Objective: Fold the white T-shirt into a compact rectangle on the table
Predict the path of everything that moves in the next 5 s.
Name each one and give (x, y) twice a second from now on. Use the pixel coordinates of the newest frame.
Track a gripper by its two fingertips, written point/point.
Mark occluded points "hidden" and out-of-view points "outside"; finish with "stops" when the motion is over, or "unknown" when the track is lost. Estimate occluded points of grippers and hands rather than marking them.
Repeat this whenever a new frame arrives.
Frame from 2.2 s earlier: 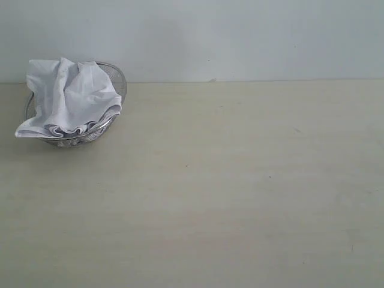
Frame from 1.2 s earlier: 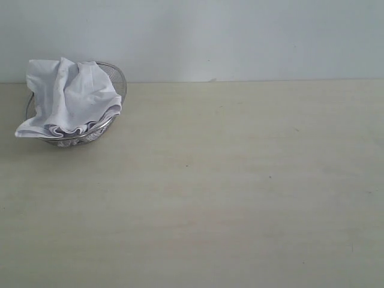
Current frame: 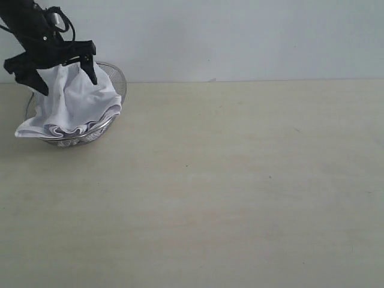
white T-shirt: (71, 100) (72, 102) (75, 95) (68, 60) (58, 17) (133, 43) (218, 75) (213, 48) (226, 39) (226, 61) (211, 118)
robot's left gripper: (51, 93)/(96, 83) (69, 112)/(108, 102) (86, 109)/(95, 106) (61, 15)/(70, 13) outside (144, 47)/(155, 47) (210, 72)/(222, 75) (201, 32)/(213, 36) (181, 3)/(237, 20) (180, 11)/(241, 25) (175, 68)/(225, 82)

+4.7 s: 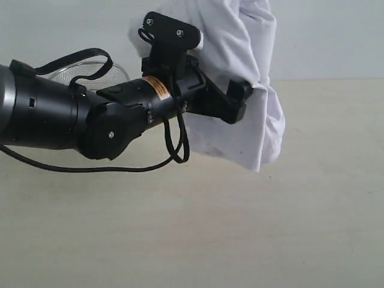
white T-shirt: (223, 81) (203, 143) stops
robot's left gripper: (201, 60)/(252, 85) (174, 83)/(223, 98) (160, 87)/(211, 110) (103, 130)/(152, 151) (88, 144)/(138, 166) (92, 147)/(139, 161) (112, 143)/(115, 144) (87, 132)/(90, 132) stops
robot's right gripper: outside outside outside outside outside (272, 135)/(272, 135) (272, 133)/(272, 133) (247, 133)/(289, 124) (222, 154)/(269, 143) (235, 149)/(282, 138) (224, 150)/(270, 145)

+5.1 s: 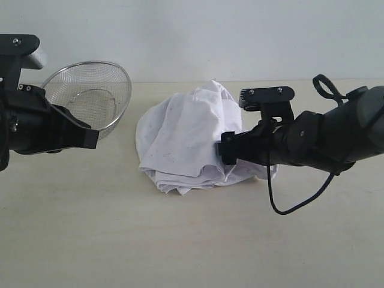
white T-shirt: (200, 142) (199, 142) (206, 161) (225, 169) (241, 135) (234, 126) (231, 131) (233, 134) (218, 140) (206, 146) (212, 152)
robot's left gripper: (85, 132)/(87, 133) (85, 130)/(88, 131) (82, 142)/(85, 143) (56, 115)/(59, 116) (67, 117)/(69, 117) (67, 111)/(70, 111) (134, 178)/(136, 180) (186, 204)/(187, 206) (198, 268)/(201, 270) outside (199, 242)/(202, 244)
robot's right gripper: (224, 149)/(268, 146) (245, 146)/(246, 145) (237, 146)/(237, 146) (285, 58)/(285, 58) outside outside outside outside outside outside outside

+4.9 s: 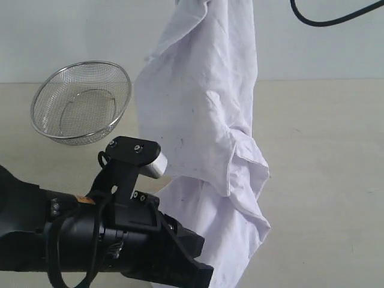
white T-shirt: (207, 147) (233, 171) (222, 186) (222, 185) (222, 184) (231, 181) (267, 172) (266, 175) (266, 176) (266, 176) (268, 167)
robot's left gripper: (200, 247)/(203, 249) (198, 226)/(201, 228) (168, 186)/(171, 187) (125, 176)/(128, 177) (128, 180)/(130, 181) (128, 157)/(131, 158) (134, 162)/(136, 163) (178, 153)/(181, 154) (256, 221)/(283, 240) (238, 258)/(247, 273) (237, 212)/(239, 214)
robot's right gripper: outside outside (243, 62)/(296, 34) (216, 145)/(249, 124) (206, 158)/(228, 145) (321, 50)/(321, 50) (375, 79)/outside (359, 94)/(365, 93) (310, 137)/(310, 137) (308, 134)/(308, 135) (308, 134)/(308, 134)

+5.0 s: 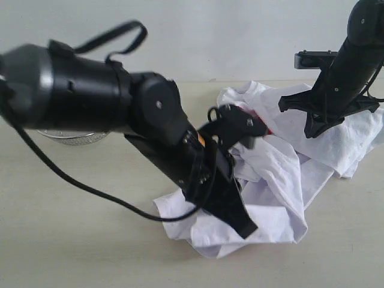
white T-shirt: (268, 167) (261, 172) (264, 174) (264, 174) (263, 174) (263, 174) (263, 174) (265, 179) (275, 189) (283, 190) (288, 191)
robot's left gripper: (237, 212)/(239, 214) (159, 137)/(161, 138) (130, 147)/(132, 148) (203, 223)/(205, 225) (192, 188)/(194, 189) (179, 192)/(181, 193) (178, 193)/(179, 194) (170, 199)/(172, 200) (172, 220)/(173, 221) (203, 265)/(216, 278) outside
robot's right gripper: (308, 134)/(308, 134) (297, 149)/(297, 149) (267, 163)/(267, 163) (251, 132)/(251, 132) (287, 117)/(287, 117) (274, 195)/(274, 195) (235, 237)/(235, 237) (254, 267)/(254, 267) outside outside outside

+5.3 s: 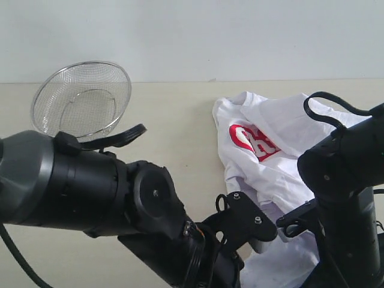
white T-shirt: (288, 191) (288, 191) (284, 193) (269, 201) (252, 208) (243, 210) stops
robot's left gripper: outside outside (221, 259)/(223, 263) (153, 247)/(155, 249) (73, 277)/(76, 278) (31, 256)/(34, 257) (10, 262)/(27, 270) (115, 190)/(119, 191) (158, 196)/(161, 197) (168, 224)/(170, 225) (168, 223)/(171, 224)
robot's right gripper: outside outside outside outside outside outside outside (308, 165)/(308, 165) (245, 103)/(270, 81) (235, 144)/(257, 125) (267, 127)/(267, 127)

